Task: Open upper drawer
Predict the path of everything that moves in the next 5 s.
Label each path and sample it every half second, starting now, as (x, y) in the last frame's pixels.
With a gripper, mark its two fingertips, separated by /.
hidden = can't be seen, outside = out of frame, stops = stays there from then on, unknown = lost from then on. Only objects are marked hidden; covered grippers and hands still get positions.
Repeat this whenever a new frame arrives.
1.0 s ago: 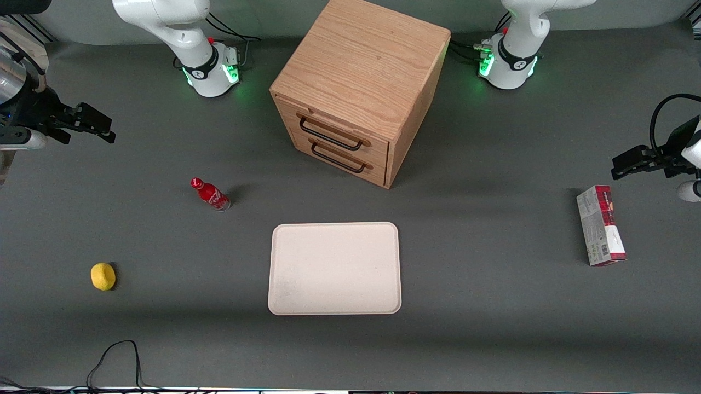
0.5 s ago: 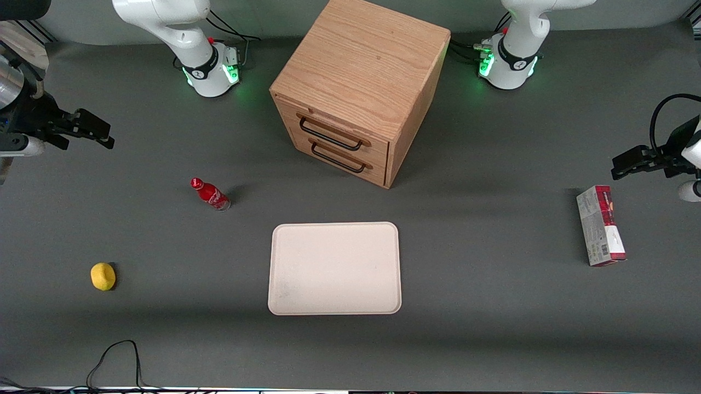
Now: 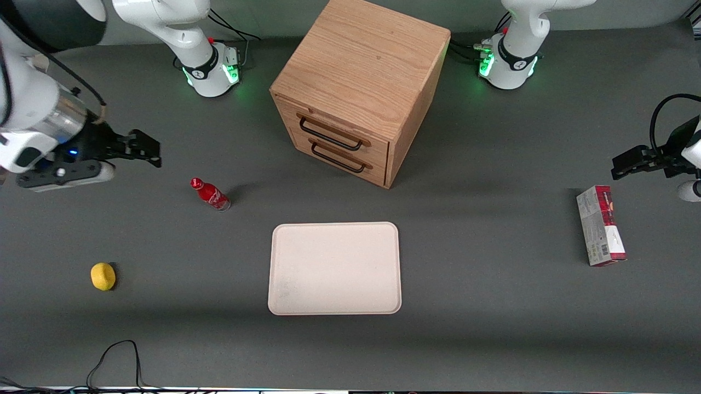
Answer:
wooden upper drawer with black handle: (352, 97) (352, 97) (352, 97) (352, 97) (352, 97) (352, 97) (352, 97) (350, 101) (342, 114) (330, 136) (321, 153)
gripper: (116, 171)/(159, 164) (213, 167)/(249, 144) (283, 142)/(309, 112) (300, 148)/(320, 116) (311, 151)/(328, 119) (312, 154)/(327, 123) (313, 162)/(327, 131) (312, 170)/(326, 139) (302, 187)/(316, 156) (281, 209)/(297, 179) (265, 230)/(283, 199)

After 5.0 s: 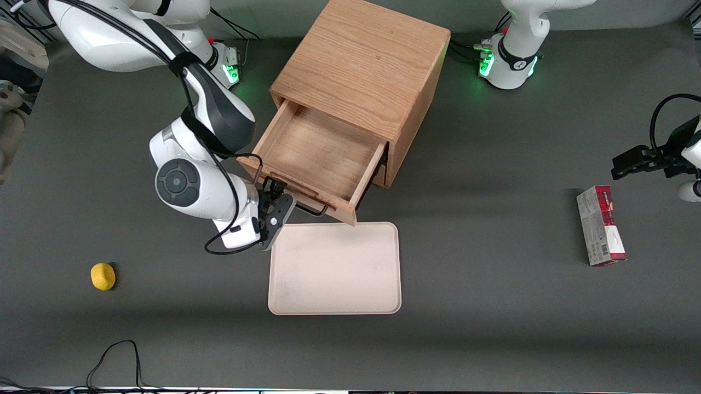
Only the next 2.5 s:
wooden upper drawer with black handle: (321, 152) (318, 158) (314, 164) (311, 169) stops
gripper: (267, 229)/(284, 198) (256, 238)/(276, 207) (248, 248)/(268, 217) (207, 272)/(235, 240) (102, 219)/(140, 201) (85, 153)/(125, 151)

